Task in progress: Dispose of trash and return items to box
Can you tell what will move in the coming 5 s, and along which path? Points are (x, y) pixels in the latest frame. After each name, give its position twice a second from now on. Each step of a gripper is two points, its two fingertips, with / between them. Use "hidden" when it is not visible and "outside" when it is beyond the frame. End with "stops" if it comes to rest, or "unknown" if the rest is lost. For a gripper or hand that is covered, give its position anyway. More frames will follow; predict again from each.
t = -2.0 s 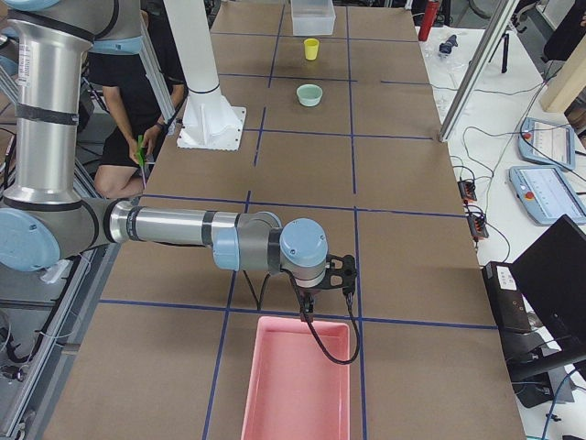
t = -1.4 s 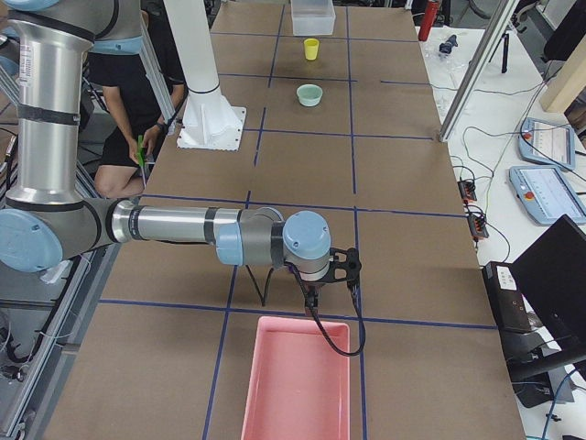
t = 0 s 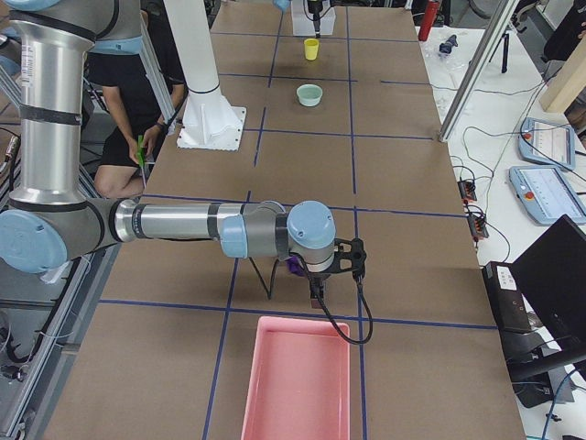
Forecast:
yellow cup: (311, 49) (311, 49) (311, 49) (311, 48) (312, 44) (313, 40) (315, 34) (323, 22) (331, 11) hidden hidden
robot's left gripper: (317, 35)/(317, 42) (315, 42)/(314, 48) (313, 43)/(312, 50) (312, 47)/(312, 51) (313, 48)/(313, 48) (310, 44)/(310, 44) (315, 35)/(315, 35) (322, 24)/(322, 24) (331, 11)/(331, 11) outside outside
robot's right gripper: (320, 267)/(320, 300) (320, 266)/(320, 300) (320, 265)/(320, 299) (321, 263)/(321, 297) (321, 263)/(321, 296) (324, 248)/(322, 279) (324, 237)/(321, 265) (320, 234)/(315, 259) (311, 235)/(307, 258) (305, 241)/(300, 263) (303, 250)/(300, 262)

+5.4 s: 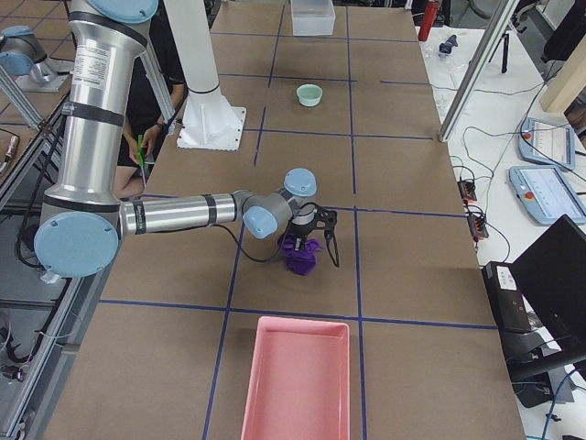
purple cloth: (300, 254) (310, 245) (321, 237) (326, 237) (327, 243) (328, 250) (326, 270) (315, 310) (309, 351) (307, 390) (307, 390)
yellow cup: hidden hidden (320, 5) (319, 8) (316, 13) (314, 19) stops
robot's left gripper: outside outside outside (318, 13)/(318, 13) (315, 19)/(315, 19) (322, 13)/(319, 17) outside outside (332, 14)/(330, 21) (325, 29)/(323, 35) (315, 57)/(315, 63)
robot's right gripper: (302, 248)/(302, 250) (309, 221)/(308, 223) (327, 220)/(326, 223) (335, 228)/(335, 230) (337, 234)/(337, 236) (337, 239)/(338, 242) (336, 258)/(337, 260) (328, 297)/(329, 300) (318, 349)/(319, 353) (311, 349)/(314, 373) (313, 325)/(316, 364)

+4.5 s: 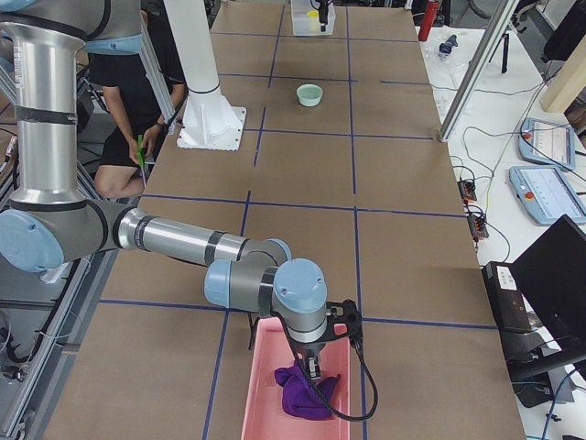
pale green bowl: (309, 94) (309, 94) (309, 94) (310, 94) (314, 86) (318, 77) hidden hidden hidden hidden hidden
robot's left gripper: (325, 29)/(323, 35) (315, 56)/(315, 63) (308, 81)/(309, 90) (307, 87)/(309, 94) (308, 91)/(309, 94) (311, 82)/(311, 83) (328, 55)/(328, 55) (337, 24)/(337, 25) outside outside outside
robot's right gripper: (311, 349)/(314, 373) (313, 325)/(316, 364) (316, 312)/(320, 350) (317, 308)/(321, 346) (324, 290)/(326, 326) (330, 270)/(328, 304) (331, 261)/(330, 293) (331, 259)/(331, 291) stops

